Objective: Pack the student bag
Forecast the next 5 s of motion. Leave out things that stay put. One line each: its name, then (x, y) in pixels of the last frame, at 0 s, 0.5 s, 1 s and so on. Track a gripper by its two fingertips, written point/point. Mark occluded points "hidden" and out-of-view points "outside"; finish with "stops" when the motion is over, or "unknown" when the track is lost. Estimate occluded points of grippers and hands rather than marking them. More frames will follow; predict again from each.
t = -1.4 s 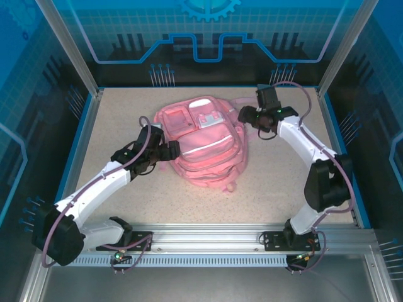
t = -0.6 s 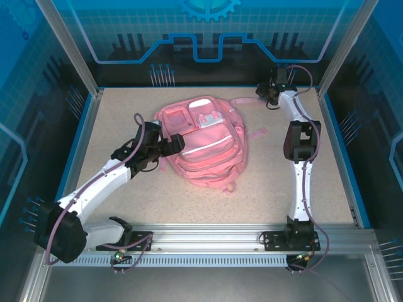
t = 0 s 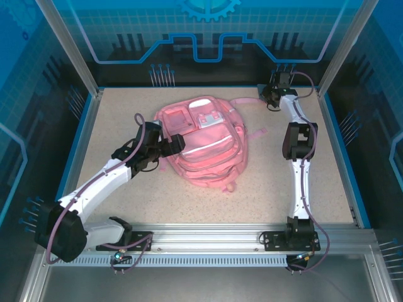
dark blue wallet: (265, 94) (269, 99) (273, 104) (277, 109) (279, 116) (280, 123) (276, 138) (268, 165) (269, 165) (269, 165) (269, 159)
robot's left gripper: (160, 148)/(180, 141) (160, 148)/(180, 141) (160, 148)/(180, 142) (160, 148)/(180, 142) (160, 148)/(180, 142) (160, 148)/(180, 142) (161, 145)/(181, 139) (164, 145)/(184, 140) (165, 145)/(184, 140) (166, 146)/(186, 141) (175, 144)/(195, 142)
robot's right gripper: (263, 95)/(265, 97) (264, 96)/(265, 98) (270, 102)/(271, 104) (276, 114)/(278, 117) (279, 120)/(284, 126) (274, 116)/(284, 123) (269, 132)/(278, 140) (260, 160)/(272, 166) (257, 166)/(268, 164) (259, 167)/(266, 166) (264, 162)/(264, 162)

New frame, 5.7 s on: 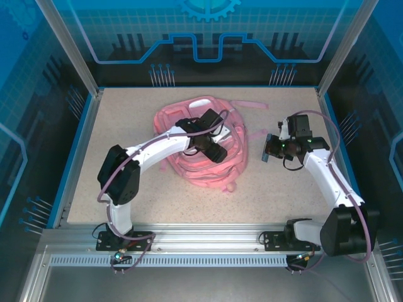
dark blue wallet: (267, 148) (265, 146) (253, 138) (238, 137) (224, 136) hidden hidden hidden hidden hidden hidden
robot's left gripper: (210, 147)/(221, 157) (213, 147)/(217, 150) (214, 138)/(215, 138) (218, 125)/(219, 125) (219, 125)/(219, 125) (219, 124)/(219, 124) (220, 122)/(227, 123) (188, 140)/(203, 140) (184, 157)/(191, 159) (186, 156)/(191, 158) (189, 158)/(189, 158)
robot's right gripper: (267, 148)/(267, 149) (265, 147)/(265, 147) (254, 140)/(254, 140) (230, 136)/(230, 136) (224, 139)/(225, 140) (214, 133)/(218, 138) (238, 140)/(247, 148) (237, 141)/(251, 147) (225, 145)/(242, 150) (220, 151)/(236, 155) (212, 152)/(225, 156)

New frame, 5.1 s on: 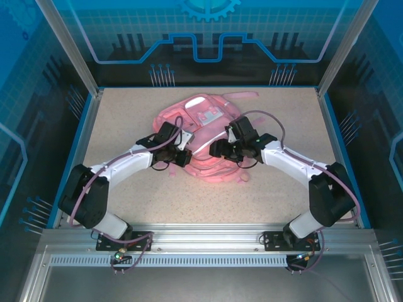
pink backpack: (204, 138) (202, 138) (202, 138) (204, 137) (204, 137) (204, 137) (203, 137) (192, 137) (185, 140) stops
robot's left gripper: (189, 158)/(189, 159) (193, 164)/(193, 164) (203, 161)/(210, 162) (176, 151)/(190, 147) (182, 152)/(192, 146) (190, 155)/(194, 150) (189, 152)/(189, 152) (157, 148)/(165, 141) (148, 159)/(156, 149) (160, 155)/(164, 148) (162, 153)/(163, 153)
robot's right gripper: (211, 153)/(222, 156) (205, 154)/(210, 156) (215, 149)/(224, 151) (207, 164)/(219, 159) (204, 166)/(209, 163) (207, 164)/(208, 164) (223, 155)/(223, 155) (204, 156)/(204, 155) (174, 157)/(174, 157) (174, 157)/(174, 157) (191, 157)/(192, 157)

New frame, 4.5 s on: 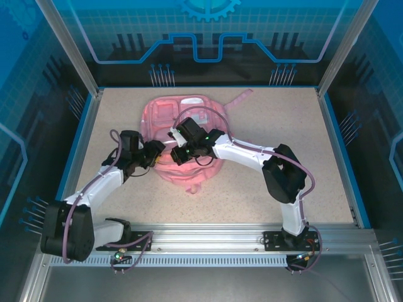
pink backpack: (185, 140) (184, 139) (183, 139) (180, 140) (177, 140) (175, 140) (180, 138) (191, 139) stops
robot's left gripper: (160, 155)/(164, 148) (162, 153)/(163, 153) (156, 152)/(157, 151) (147, 154)/(153, 145) (156, 154)/(159, 148) (159, 154)/(160, 154) (155, 156)/(163, 147) (132, 145)/(149, 131) (112, 147)/(133, 136) (125, 145)/(146, 142) (129, 143)/(149, 141)
robot's right gripper: (174, 157)/(174, 157) (192, 157)/(192, 157) (209, 146)/(209, 146) (186, 153)/(186, 153) (175, 158)/(175, 157) (188, 153)/(188, 153) (198, 145)/(199, 145) (231, 127)/(252, 123) (276, 128)/(301, 132) (278, 141)/(301, 144) (266, 142)/(288, 141)

